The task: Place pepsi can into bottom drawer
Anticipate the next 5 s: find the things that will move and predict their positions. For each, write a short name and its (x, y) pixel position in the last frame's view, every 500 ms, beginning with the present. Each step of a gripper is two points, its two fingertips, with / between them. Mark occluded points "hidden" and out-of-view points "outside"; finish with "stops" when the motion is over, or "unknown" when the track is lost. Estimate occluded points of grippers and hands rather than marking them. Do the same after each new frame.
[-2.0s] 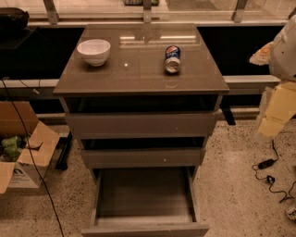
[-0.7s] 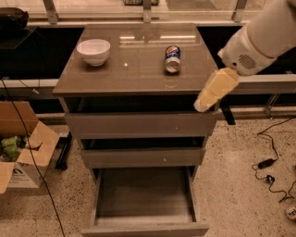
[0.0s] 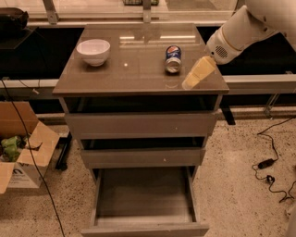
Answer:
blue pepsi can: (173, 59) (173, 59) (173, 59) (173, 59) (173, 59) (173, 59) (173, 59) (167, 60) (160, 58) (156, 55) (160, 61)
robot gripper with yellow fingers: (185, 87)/(187, 78) (173, 87)/(177, 77) (168, 83)/(171, 73) (166, 77)/(169, 68) (166, 75)/(170, 65) (162, 74)/(166, 64) (156, 74)/(162, 63) (154, 70)/(161, 59) (154, 67)/(159, 56) (152, 64)/(156, 52) (159, 72)/(162, 56)

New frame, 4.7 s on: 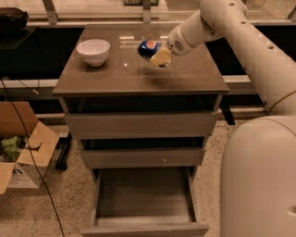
blue pepsi can: (154, 53) (164, 65) (173, 76) (182, 92) (189, 118) (185, 132) (184, 132) (176, 148) (170, 166) (168, 174) (168, 181)
robot gripper with yellow fingers: (151, 63)/(155, 50) (162, 76)/(166, 58) (173, 89)/(177, 67) (182, 105)/(186, 82) (188, 130)/(192, 110) (183, 143)/(189, 125) (182, 144)/(188, 125) (175, 159)/(180, 142) (170, 175)/(175, 160) (167, 183)/(173, 168) (168, 189)/(173, 176)

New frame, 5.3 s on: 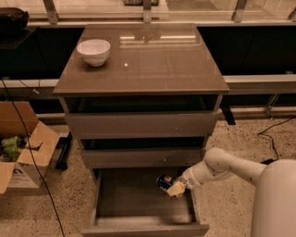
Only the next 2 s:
blue pepsi can: (169, 186) (165, 187) (158, 190) (154, 198) (151, 203)
robot gripper with yellow fingers: (168, 193)/(173, 181) (163, 194)/(168, 182) (156, 197)/(161, 186) (151, 204)/(156, 193) (146, 208)/(153, 198)

